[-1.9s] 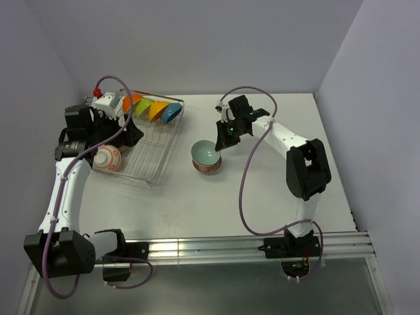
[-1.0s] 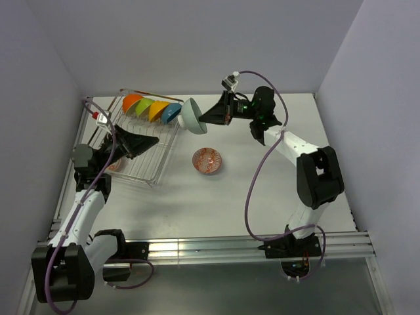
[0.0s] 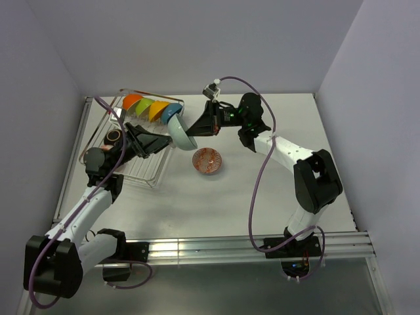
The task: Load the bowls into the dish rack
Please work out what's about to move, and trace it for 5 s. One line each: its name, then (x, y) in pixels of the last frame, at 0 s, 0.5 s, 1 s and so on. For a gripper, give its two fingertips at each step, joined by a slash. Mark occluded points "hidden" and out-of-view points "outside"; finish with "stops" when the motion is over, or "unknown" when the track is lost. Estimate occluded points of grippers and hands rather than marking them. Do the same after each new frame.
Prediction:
pale green bowl: (182, 133) (182, 132) (182, 132) (174, 130) (157, 123) (141, 127) (146, 139) (151, 147) (153, 149) (155, 151) (156, 152)
robot's left gripper: (174, 138)/(171, 137) (174, 138)/(172, 138) (174, 139)/(172, 138) (164, 135)/(163, 132) (143, 125)/(144, 121) (128, 129)/(135, 124) (129, 142)/(137, 138) (140, 143)/(150, 141) (144, 142)/(154, 141) (145, 142)/(156, 141) (145, 135)/(162, 134)
robot's right gripper: (185, 133)/(185, 133) (186, 133)/(186, 133) (185, 134)/(186, 135) (184, 137)/(185, 140) (185, 132)/(188, 137) (195, 130)/(202, 135) (198, 134)/(206, 139) (200, 139)/(209, 143) (203, 143)/(213, 146) (208, 147)/(220, 147) (217, 149)/(231, 147)

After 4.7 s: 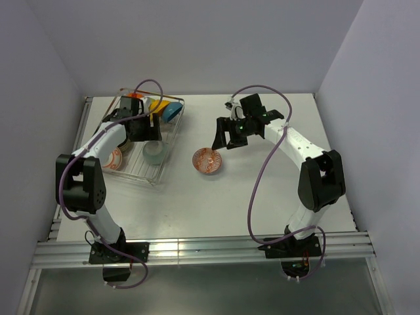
blue zigzag bowl with orange patterned interior: (207, 161) (207, 161) (207, 161) (208, 148) (205, 124) (199, 120) (192, 130) (191, 131) (189, 133) (180, 131) (160, 130)
robot's left gripper: (145, 140)/(161, 138) (141, 117)/(161, 118) (135, 121)/(157, 126) (148, 136)/(165, 140) (163, 141)/(171, 143) (166, 140)/(168, 139) (170, 137)/(176, 135) (175, 140)/(182, 135) (178, 141)/(185, 136) (177, 139)/(183, 134) (151, 139)/(159, 130)
robot's right gripper: (213, 148)/(227, 148) (221, 150)/(234, 148) (218, 160)/(226, 158) (213, 158)/(213, 158) (205, 123)/(205, 123) (198, 125)/(198, 125) (193, 133)/(193, 133) (192, 135)/(192, 135) (191, 135)/(191, 135) (189, 134)/(191, 134) (188, 127)/(198, 129)

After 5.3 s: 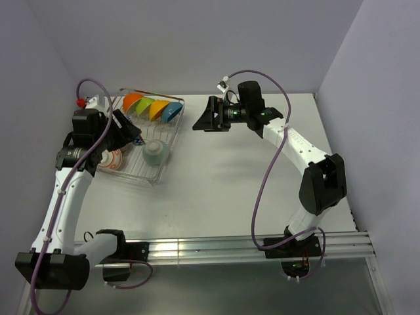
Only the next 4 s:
blue zigzag bowl with orange patterned interior: (131, 131) (130, 156) (128, 158) (128, 157) (128, 159) (130, 162) (133, 167) stops
robot's left gripper: (125, 138)/(139, 130) (122, 157)/(139, 154) (121, 158)/(138, 160) (122, 154)/(138, 158) (122, 156)/(138, 161) (124, 157)/(143, 163) (127, 154)/(149, 161) (136, 114)/(159, 119) (153, 121)/(173, 123)
robot's right gripper: (193, 128)/(204, 130) (193, 129)/(204, 131) (194, 131)/(205, 132) (194, 131)/(205, 133) (194, 132)/(206, 133) (195, 133)/(206, 135) (195, 134)/(207, 135) (207, 133)/(222, 129) (247, 148)/(266, 144)

